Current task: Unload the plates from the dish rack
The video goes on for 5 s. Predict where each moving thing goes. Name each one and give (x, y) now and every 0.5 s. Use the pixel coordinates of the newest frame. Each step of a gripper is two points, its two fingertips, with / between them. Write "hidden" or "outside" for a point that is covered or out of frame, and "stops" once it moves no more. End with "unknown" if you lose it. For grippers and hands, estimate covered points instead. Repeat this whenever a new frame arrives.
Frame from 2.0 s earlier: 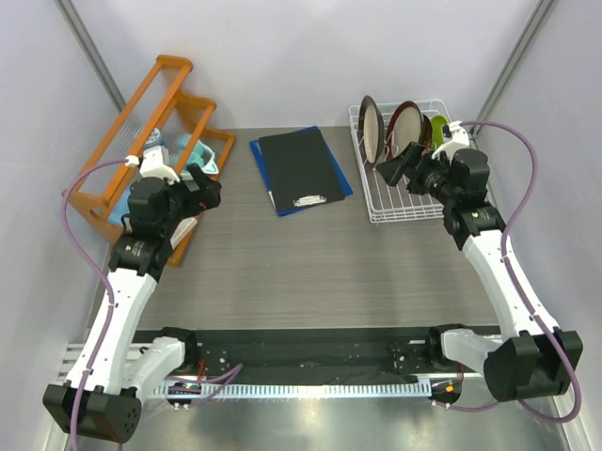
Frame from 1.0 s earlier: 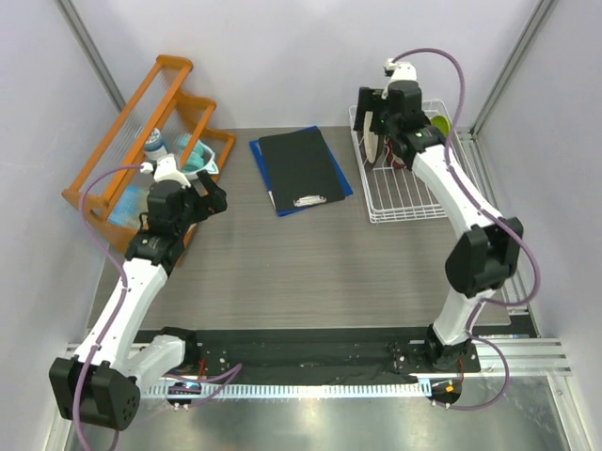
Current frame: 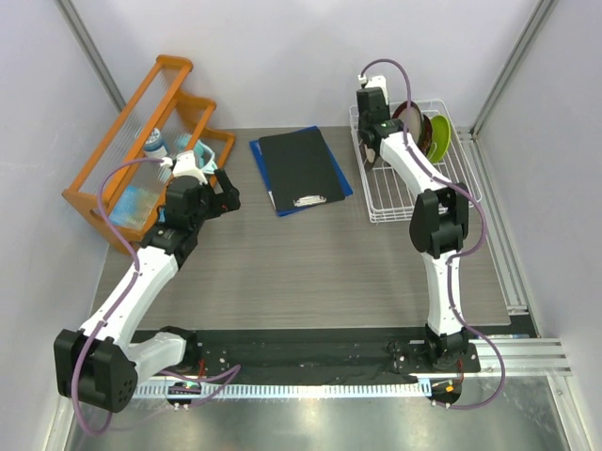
brown-rimmed cream plate: (372, 132) (364, 131) (357, 132) hidden (325, 203) (299, 216) (295, 212) (290, 224) (271, 250) stops
robot's left gripper: (206, 199)/(237, 190) (206, 199)/(237, 191) (207, 199)/(238, 191) (222, 203)/(250, 194) (248, 210)/(269, 203) (257, 219)/(276, 214) (265, 207)/(266, 206) (256, 215)/(257, 215) (238, 247)/(239, 247) (238, 246)/(240, 245) (233, 251)/(241, 247)
robot's right gripper: (379, 128)/(384, 127) (371, 128)/(375, 127) (379, 123)/(384, 121) (377, 128)/(383, 128) (342, 204)/(347, 204) (316, 211)/(320, 211) (314, 208)/(317, 210) (311, 216)/(329, 218) (332, 189)/(356, 191) (357, 181)/(383, 186) (375, 174)/(401, 180)

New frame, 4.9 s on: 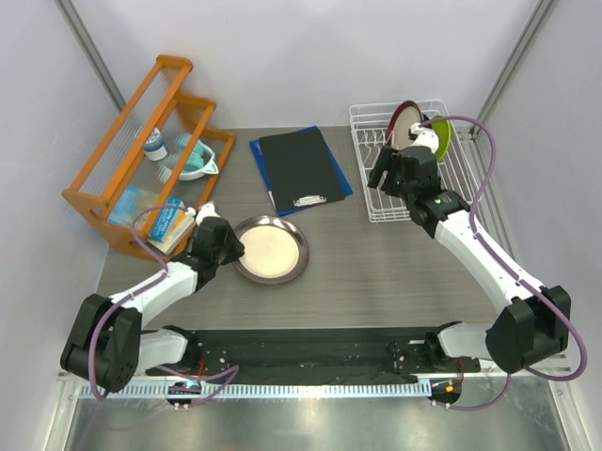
red-rimmed cream plate: (405, 134) (405, 134) (405, 134) (405, 134) (403, 131) (399, 130) hidden hidden (341, 183) (311, 211) (305, 217)
robot's left gripper: (235, 248)/(242, 245) (225, 257)/(241, 250) (221, 230)/(250, 219) (222, 217)/(251, 209) (225, 219)/(254, 212) (226, 221)/(255, 213) (226, 221)/(255, 213) (233, 219)/(260, 212) (252, 222)/(276, 218) (266, 222)/(288, 219) (271, 215)/(272, 215)
robot's right gripper: (373, 173)/(399, 180) (385, 166)/(411, 172) (402, 128)/(428, 133) (407, 133)/(427, 136) (410, 132)/(416, 133) (405, 132)/(411, 132) (417, 129)/(424, 129) (420, 130)/(428, 130) (358, 189)/(364, 190) (323, 216)/(328, 217) (322, 223)/(327, 225)

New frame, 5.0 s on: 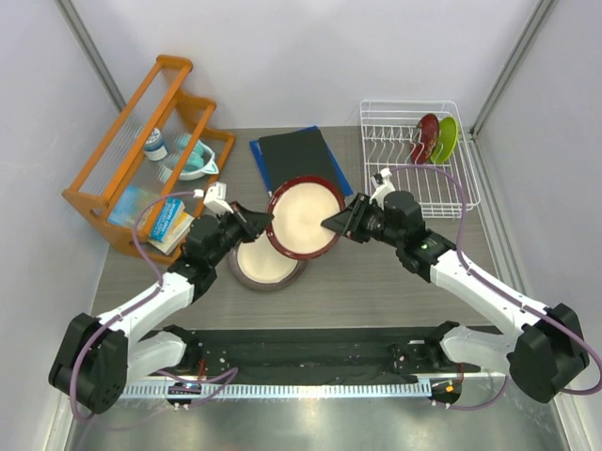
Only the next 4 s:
red-rimmed cream plate: (306, 217) (296, 218) (289, 212) (297, 228) (324, 248) (332, 252) stops
robot's left gripper: (271, 215)/(272, 215) (270, 217)/(278, 216) (262, 206)/(264, 206) (260, 220)/(263, 219) (259, 228)/(259, 228) (263, 235)/(263, 235) (226, 230)/(252, 222) (195, 233)/(224, 222) (189, 234)/(221, 223)
robot's right gripper: (322, 223)/(327, 225) (313, 225)/(316, 227) (306, 221)/(308, 224) (307, 223)/(319, 229) (309, 215)/(316, 217) (323, 215)/(334, 218) (381, 201)/(406, 209) (403, 223)/(432, 230) (403, 218)/(432, 226)

